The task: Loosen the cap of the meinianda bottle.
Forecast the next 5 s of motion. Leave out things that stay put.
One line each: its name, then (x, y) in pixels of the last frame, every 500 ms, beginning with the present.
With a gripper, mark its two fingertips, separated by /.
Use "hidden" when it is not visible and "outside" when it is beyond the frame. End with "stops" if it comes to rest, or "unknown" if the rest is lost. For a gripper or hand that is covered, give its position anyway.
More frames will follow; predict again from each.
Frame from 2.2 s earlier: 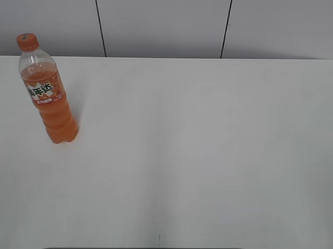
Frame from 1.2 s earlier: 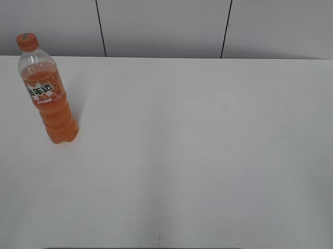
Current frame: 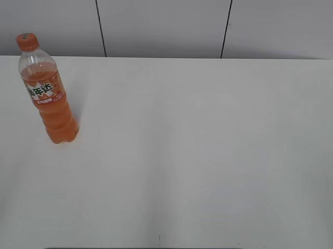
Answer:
robot's left gripper: outside outside outside outside outside outside (5, 87)/(31, 95) (28, 102)/(53, 108) (41, 111)/(64, 118) (46, 98)/(69, 106) (49, 99)/(66, 105)

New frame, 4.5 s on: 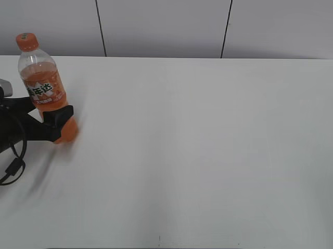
orange Meinianda soda bottle: (48, 93) (48, 93) (47, 92) (53, 94) (79, 103) (102, 108) (116, 111) (119, 114) (122, 116) (123, 118) (125, 121)
orange bottle cap: (28, 42) (27, 42) (26, 42) (32, 43) (63, 52) (90, 57) (108, 60) (111, 63) (114, 66) (116, 68) (118, 70)
robot's left gripper: (46, 98)/(69, 106) (49, 99)/(66, 105) (49, 99)/(66, 105) (56, 102)/(71, 108) (81, 110)/(94, 120) (106, 112)/(119, 123) (118, 116)/(130, 128) (120, 118)/(132, 131) (126, 124)/(136, 138) (129, 127)/(138, 142) (129, 127)/(138, 142)
robot's right gripper: outside outside outside outside outside outside outside outside outside (261, 13)/(292, 7) (207, 15)/(236, 13)

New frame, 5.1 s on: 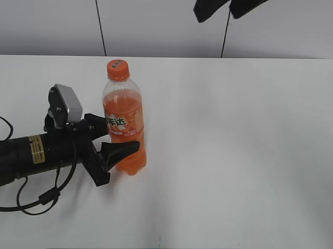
robot's right gripper: (195, 19)/(225, 15) (111, 39)/(145, 29) (105, 57)/(136, 46) (106, 67)/(136, 56) (110, 72)/(135, 62) (104, 78)/(130, 69) (104, 73)/(130, 64) (108, 72)/(128, 65) (111, 71)/(125, 66) (112, 72)/(124, 64) (106, 74)/(129, 63)

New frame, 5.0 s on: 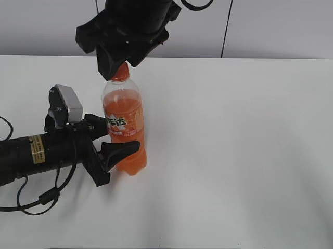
robot's right gripper: (106, 74)/(129, 63) (107, 77)/(128, 68) (110, 63)/(120, 58) (103, 74)/(125, 64) (107, 72)/(122, 65) (113, 76)/(117, 62) (117, 76)/(113, 61) (119, 77)/(113, 59) (106, 69)/(110, 38) (105, 47)/(142, 41) (104, 60)/(140, 53)

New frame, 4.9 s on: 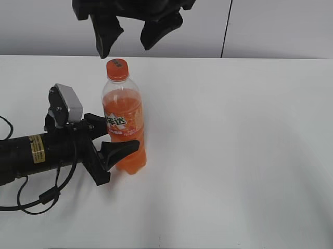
robot's right gripper: (105, 53)/(142, 47) (101, 70)/(133, 64) (108, 69)/(126, 65) (109, 72)/(121, 63) (113, 75)/(115, 61) (118, 76)/(111, 61) (118, 76)/(111, 60) (107, 70)/(100, 43) (94, 49)/(122, 39) (103, 59)/(132, 54) (106, 70)/(131, 65)

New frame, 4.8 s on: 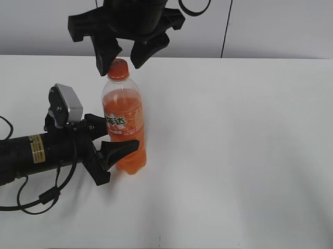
robot's right gripper: (103, 70)/(132, 64) (109, 69)/(126, 66) (106, 75)/(116, 64) (109, 78)/(110, 63) (122, 73)/(118, 59) (124, 73)/(118, 58) (120, 76)/(113, 57) (105, 64)/(101, 38) (92, 34)/(125, 31) (103, 63)/(132, 59) (109, 66)/(126, 63)

